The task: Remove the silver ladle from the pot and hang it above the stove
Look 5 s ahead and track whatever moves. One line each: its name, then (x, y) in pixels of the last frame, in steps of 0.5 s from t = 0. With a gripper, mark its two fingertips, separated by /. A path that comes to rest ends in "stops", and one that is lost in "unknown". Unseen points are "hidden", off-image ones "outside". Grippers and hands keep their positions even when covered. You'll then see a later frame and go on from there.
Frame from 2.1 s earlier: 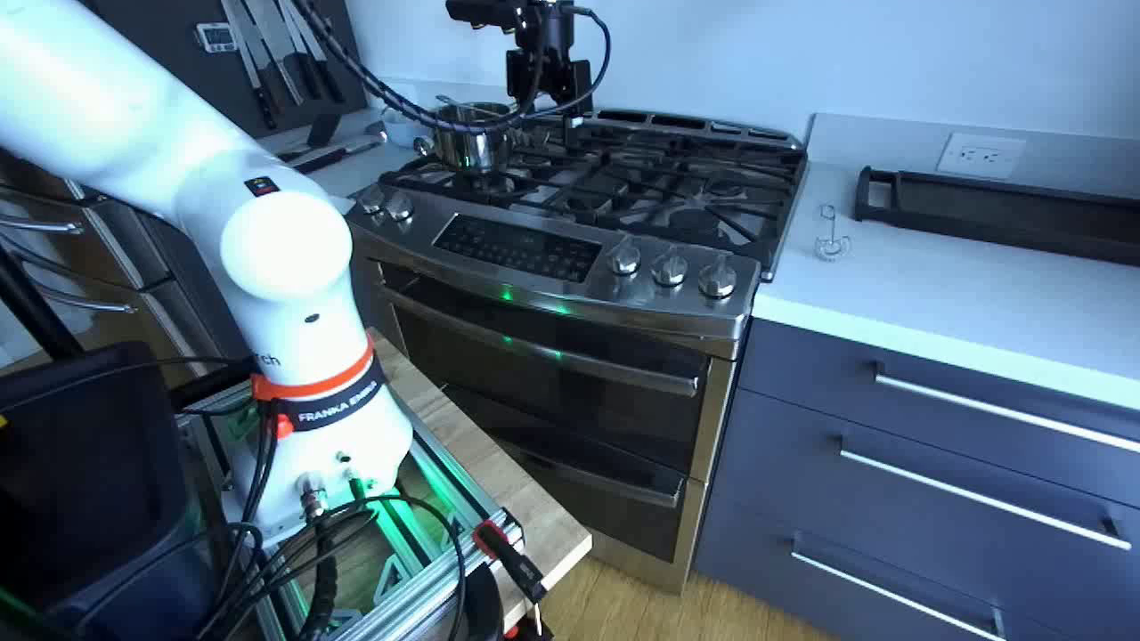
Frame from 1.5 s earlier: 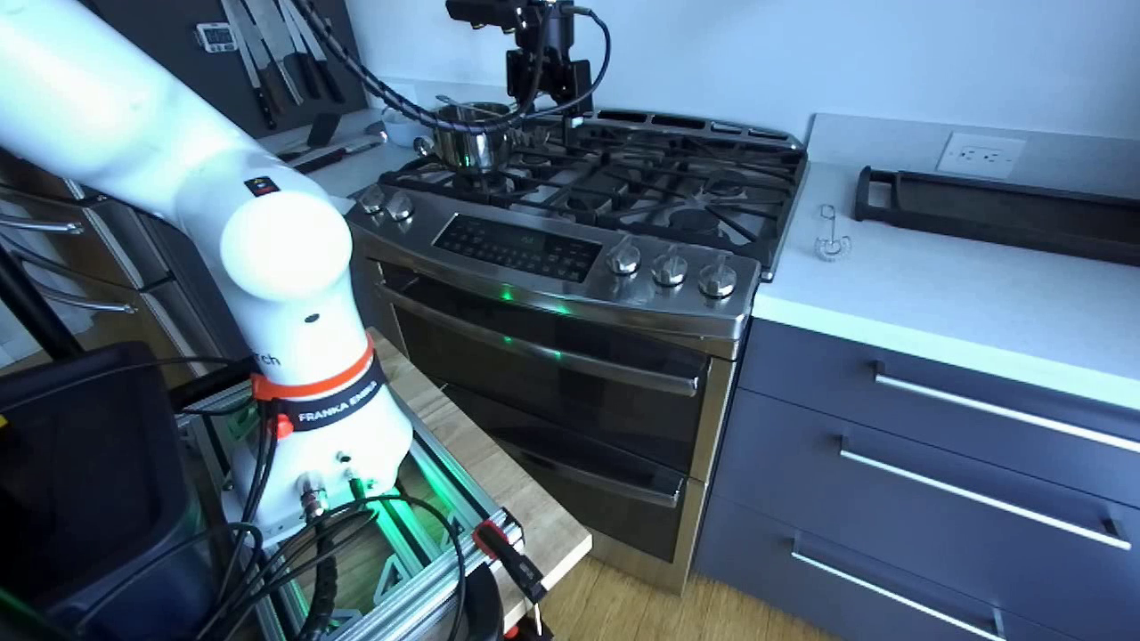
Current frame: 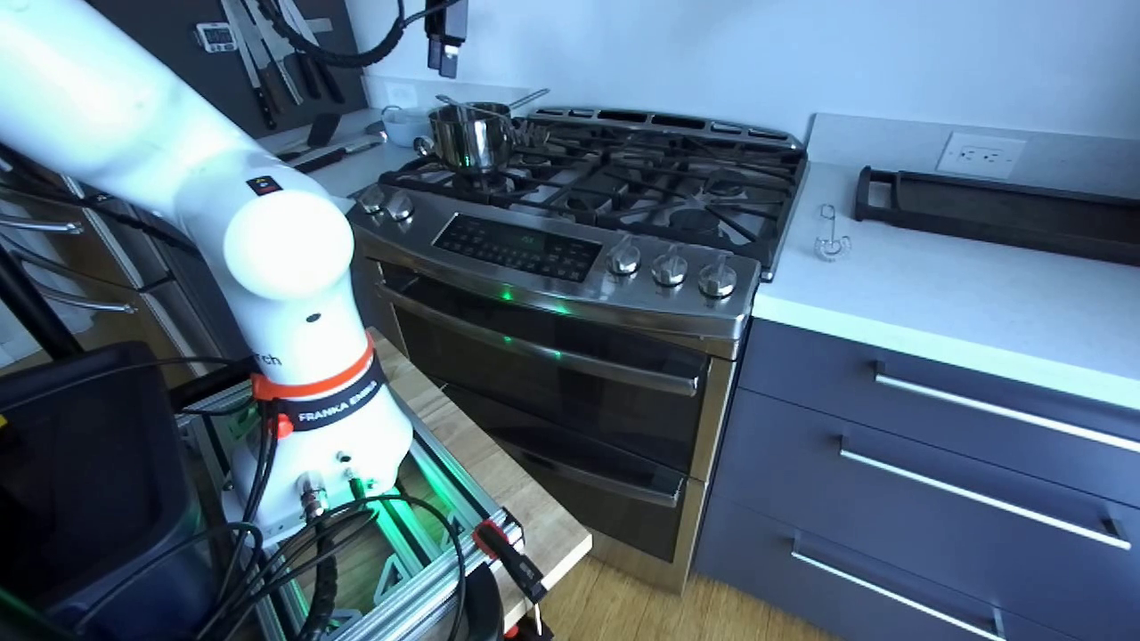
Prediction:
gripper: (450, 78)/(438, 72) (443, 75)/(435, 69) (441, 73)/(442, 56) (437, 85)/(447, 68) (437, 86)/(448, 69) (437, 86)/(449, 70) (444, 94)/(464, 80) (454, 103)/(476, 91) (458, 110)/(482, 99) stops

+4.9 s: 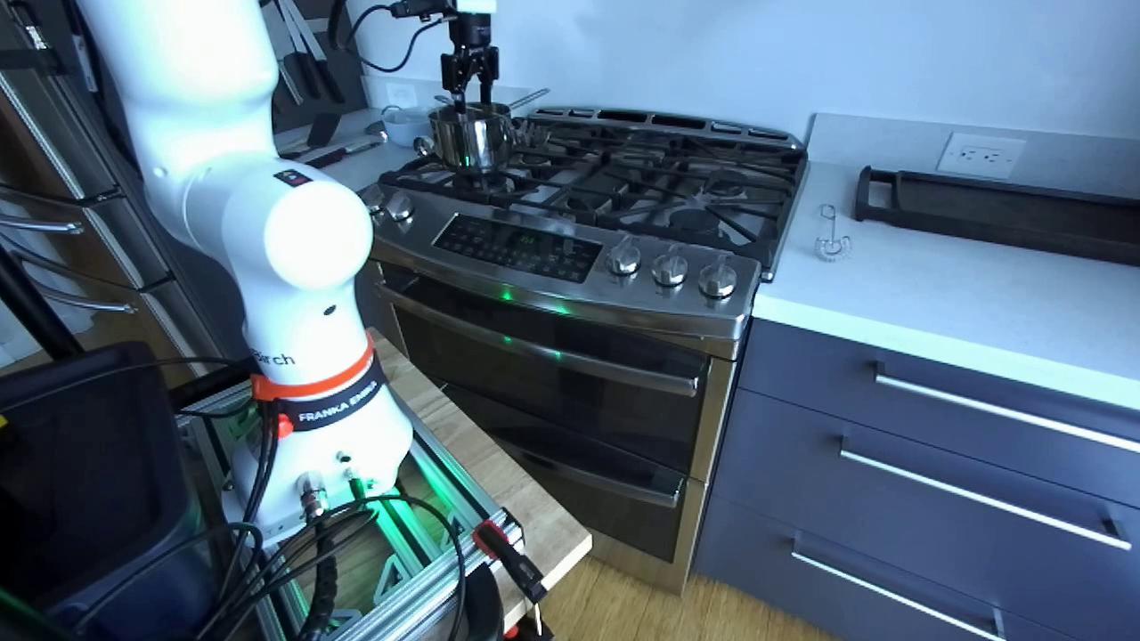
silver pasta ladle: (493, 117) (493, 117) (492, 116) (492, 107) (492, 76) (489, 31) (501, 10) (507, 9) (504, 5) stops
gripper: (463, 113)/(486, 105) (467, 118)/(485, 112) (477, 119)/(481, 118) (476, 114)/(480, 112) (472, 79)/(477, 78) (464, 27)/(469, 26) outside outside outside outside outside

